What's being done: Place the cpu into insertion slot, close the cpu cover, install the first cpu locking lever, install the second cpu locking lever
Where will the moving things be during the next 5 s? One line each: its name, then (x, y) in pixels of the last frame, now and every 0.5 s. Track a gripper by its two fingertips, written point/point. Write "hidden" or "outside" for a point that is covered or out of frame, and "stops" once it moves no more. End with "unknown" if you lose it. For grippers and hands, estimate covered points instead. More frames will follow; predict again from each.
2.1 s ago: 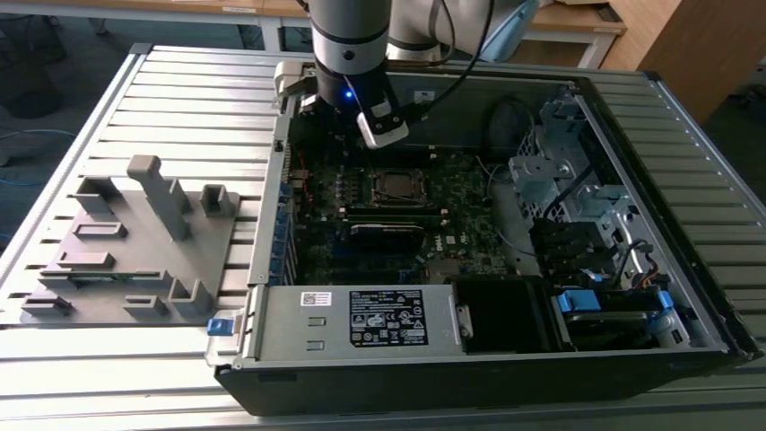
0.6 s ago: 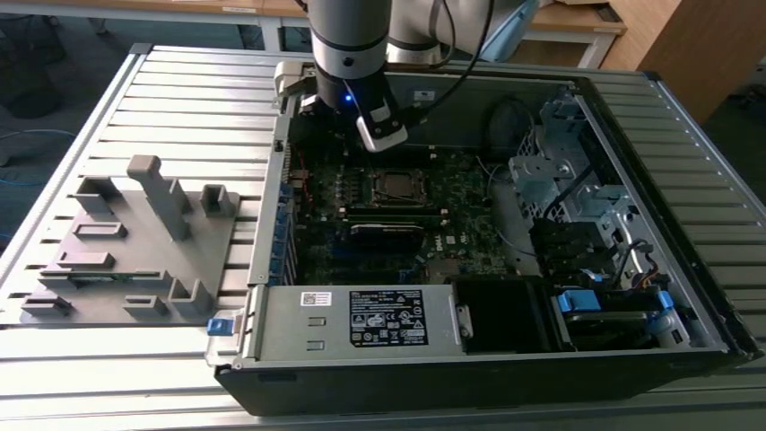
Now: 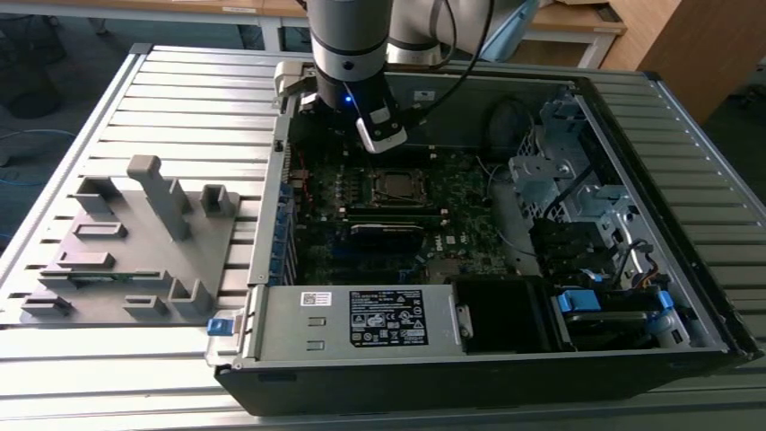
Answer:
metal CPU locking lever: (367, 156) (368, 156) (371, 155) (376, 154) (379, 154) (383, 154) stops
gripper: (352, 143)/(351, 143) (353, 143)/(352, 143) (358, 143)/(357, 143) (366, 143)/(365, 143) (374, 143)/(373, 143) (381, 143)/(380, 143) (384, 143)/(383, 143) stops

